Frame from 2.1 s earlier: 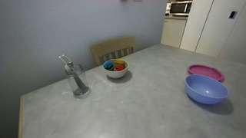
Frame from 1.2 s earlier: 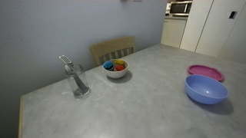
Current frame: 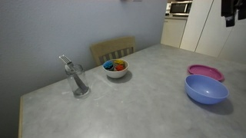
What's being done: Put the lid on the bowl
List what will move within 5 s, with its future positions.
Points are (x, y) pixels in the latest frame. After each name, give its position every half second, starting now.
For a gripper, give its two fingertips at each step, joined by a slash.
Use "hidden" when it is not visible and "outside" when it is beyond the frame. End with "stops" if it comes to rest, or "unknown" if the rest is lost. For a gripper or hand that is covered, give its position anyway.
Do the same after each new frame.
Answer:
gripper: (241, 19)/(231, 26) (235, 26)/(225, 32) (234, 28)/(223, 35) (225, 38)/(213, 42) (218, 44)/(202, 46) (216, 47)/(200, 49) (208, 59)/(193, 61) (207, 64)/(192, 67) (206, 67)/(191, 68) (202, 67)/(186, 68) (199, 68)/(185, 69)

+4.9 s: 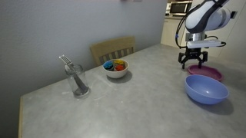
pink lid: (206, 73) (207, 73) (208, 72) (210, 69) (214, 65) (214, 60) (214, 57) (213, 63) (214, 72) (210, 82) (210, 86)
gripper: (199, 68)/(184, 69) (197, 70)/(188, 71) (193, 71)/(191, 71) (194, 70)/(192, 70) (200, 62)/(198, 63) (202, 55)/(200, 56) (197, 56)/(195, 58) (193, 62)/(191, 63) (196, 73)/(194, 74) (187, 81)/(185, 82) (188, 82)/(185, 83)

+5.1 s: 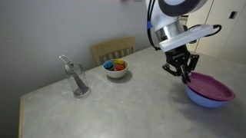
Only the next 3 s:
pink lid: (210, 86) (215, 86) (218, 89) stops
gripper: (188, 82)/(185, 83) (191, 82)/(189, 83) (195, 84)/(192, 84) (200, 85)/(185, 90) (199, 77)/(176, 85) (201, 69)/(180, 78) (203, 66)/(184, 76)

